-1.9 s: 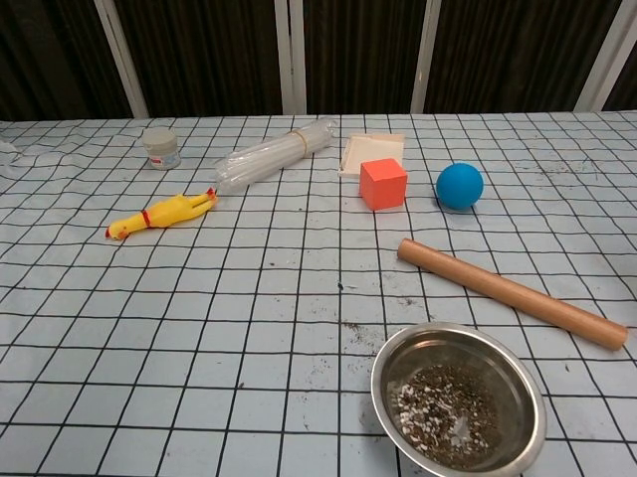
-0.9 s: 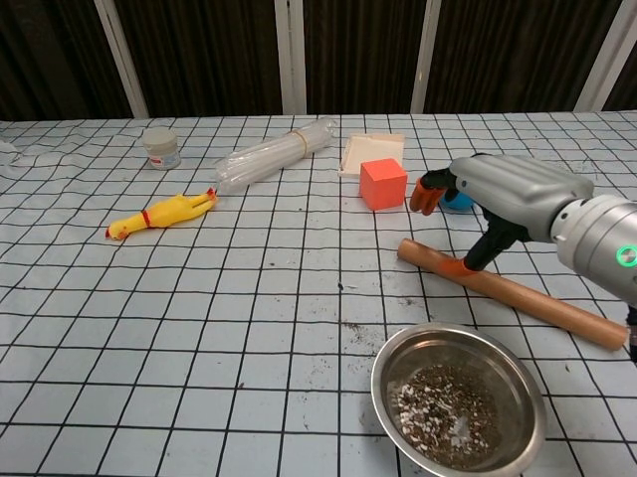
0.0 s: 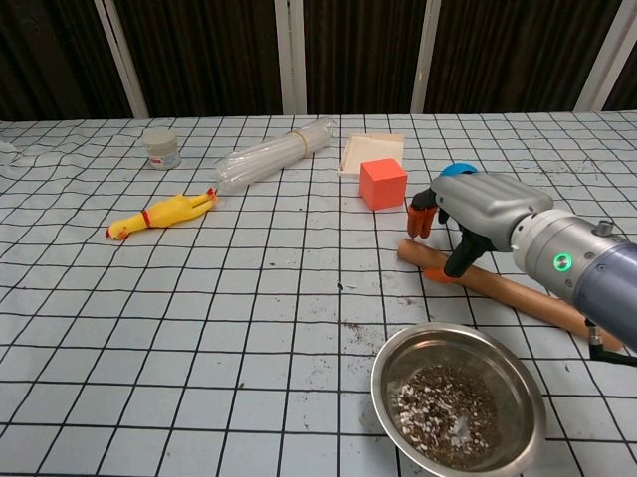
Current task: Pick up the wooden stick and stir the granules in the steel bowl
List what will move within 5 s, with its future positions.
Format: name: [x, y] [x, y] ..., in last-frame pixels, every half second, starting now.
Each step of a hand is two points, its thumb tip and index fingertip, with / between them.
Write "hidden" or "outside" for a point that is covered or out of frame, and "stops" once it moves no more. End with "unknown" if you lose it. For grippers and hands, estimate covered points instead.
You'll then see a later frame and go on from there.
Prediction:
wooden stick: [512, 293] [512, 293] [512, 292] [511, 277] [511, 268] [508, 265] [502, 261] [506, 236] [504, 208] [508, 175] [519, 136]
five-fingered robot hand: [425, 273]/[413, 235] [429, 276]/[416, 238] [434, 275]/[423, 238] [433, 270]/[426, 242] [435, 266]/[428, 243] [435, 259]/[427, 234] [431, 248]/[423, 221] [448, 212]/[443, 177] [463, 165]/[467, 124] [486, 116]/[501, 76] [524, 58]/[543, 25]

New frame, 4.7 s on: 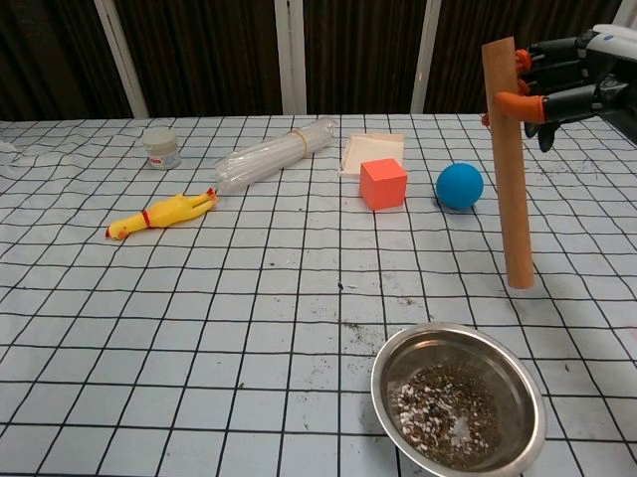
wooden stick: [510, 164] [526, 117] [560, 93] [550, 119] [539, 143] [526, 168] [510, 216] [503, 242] [496, 261] [491, 280] [501, 255]
five-fingered robot hand: [496, 99]/[514, 62] [542, 30]/[563, 0] [589, 0]/[595, 0] [593, 5]/[586, 0] [590, 25]/[571, 7] [565, 90]/[540, 52] [537, 159]/[518, 115] [526, 194]/[510, 146] [517, 219]/[502, 168] [510, 243]/[494, 191] [521, 219]/[504, 166]

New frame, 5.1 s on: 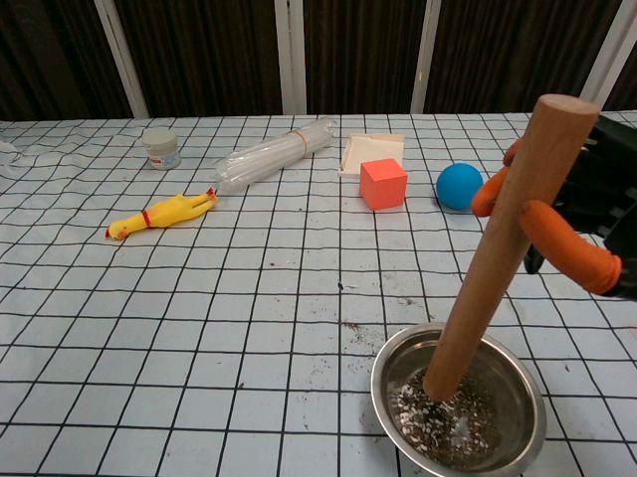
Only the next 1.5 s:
wooden stick: [504, 248] [495, 285] [520, 214] [553, 121]
five-fingered robot hand: [525, 212]/[507, 159] [504, 259]/[487, 209] [540, 167]/[521, 119] [589, 45]/[567, 0]

